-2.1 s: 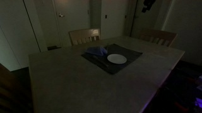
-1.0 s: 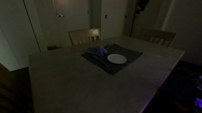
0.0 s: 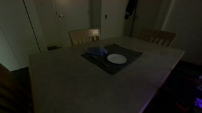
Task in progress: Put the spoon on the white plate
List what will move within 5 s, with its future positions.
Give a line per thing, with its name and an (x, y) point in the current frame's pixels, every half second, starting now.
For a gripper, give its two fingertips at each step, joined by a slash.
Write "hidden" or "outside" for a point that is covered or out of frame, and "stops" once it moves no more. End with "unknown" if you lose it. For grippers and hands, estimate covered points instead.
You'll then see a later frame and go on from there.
gripper: (129, 14)/(126, 18) (122, 18)/(119, 21) (116, 22)/(113, 25) (109, 28)/(107, 30) (108, 29)/(105, 32) (107, 36)/(104, 39) (106, 44)/(102, 47) (104, 50)/(98, 54) (103, 55)/(96, 59) (102, 55)/(95, 59) (102, 58)/(95, 62)

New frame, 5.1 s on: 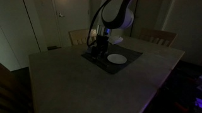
metal spoon: (100, 61) (100, 61) (100, 61) (100, 61) (100, 60) (100, 60) (100, 59) (99, 56) (107, 54) (118, 59) (120, 61)
gripper: (101, 58)/(94, 62) (102, 58)/(95, 61) (103, 58)/(96, 62) (104, 60)/(98, 63) (104, 61)/(100, 63) (103, 62)/(102, 62) (103, 61)/(101, 62) (100, 58)/(99, 59) (109, 55)/(108, 56) (121, 60)/(119, 61) (124, 62)/(123, 63)

